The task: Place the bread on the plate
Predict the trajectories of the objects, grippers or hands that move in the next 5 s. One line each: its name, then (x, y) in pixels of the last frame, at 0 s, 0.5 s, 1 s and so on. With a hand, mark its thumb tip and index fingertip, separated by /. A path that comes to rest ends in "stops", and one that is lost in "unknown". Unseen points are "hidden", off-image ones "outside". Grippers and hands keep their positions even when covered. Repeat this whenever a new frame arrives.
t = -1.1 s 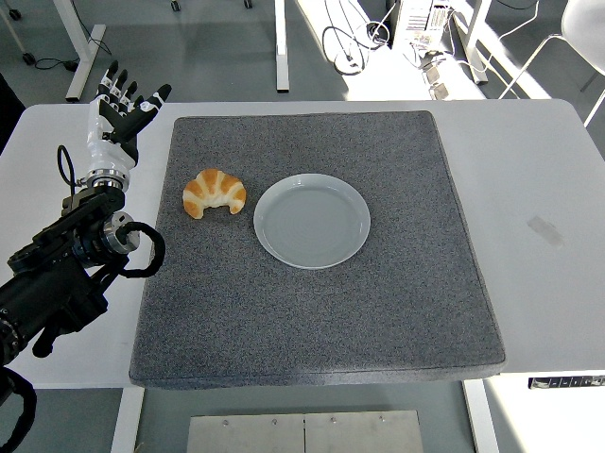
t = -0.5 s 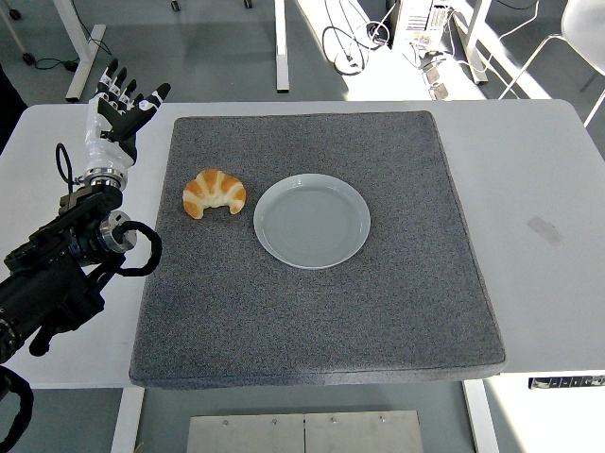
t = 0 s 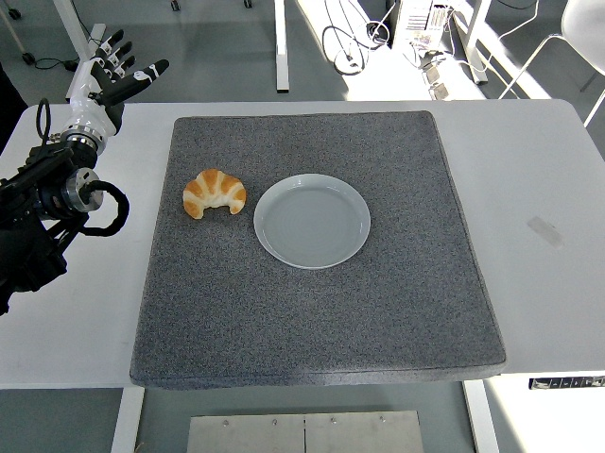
croissant: (214, 193) (214, 193) (214, 193) (214, 193) (214, 193) (214, 193) (214, 195) (214, 193) (210, 167) (232, 147) (272, 140)
black and white robot hand: (166, 62)/(122, 31) (172, 72)/(145, 18) (196, 140)/(202, 72) (189, 174)/(203, 112) (194, 195)/(213, 139) (205, 203)/(225, 151) (214, 208)/(232, 166) (223, 203)/(236, 176) (221, 175)/(233, 150) (243, 156)/(256, 130) (283, 149)/(298, 122)

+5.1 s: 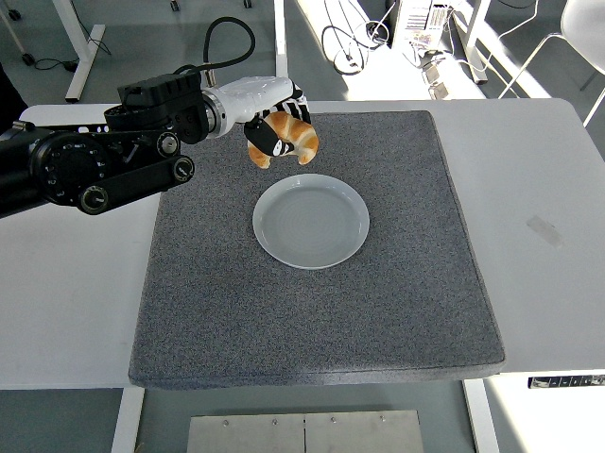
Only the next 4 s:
croissant: (283, 138) (311, 175) (309, 200) (306, 206) (308, 208) (314, 208) stops
black and white robot hand: (293, 147)/(308, 120) (320, 185)/(337, 160) (318, 209)/(335, 186) (315, 215)/(332, 191) (315, 217)/(337, 187) (310, 196)/(333, 153) (272, 98)/(268, 49) (167, 64)/(131, 33) (155, 90)/(126, 75)

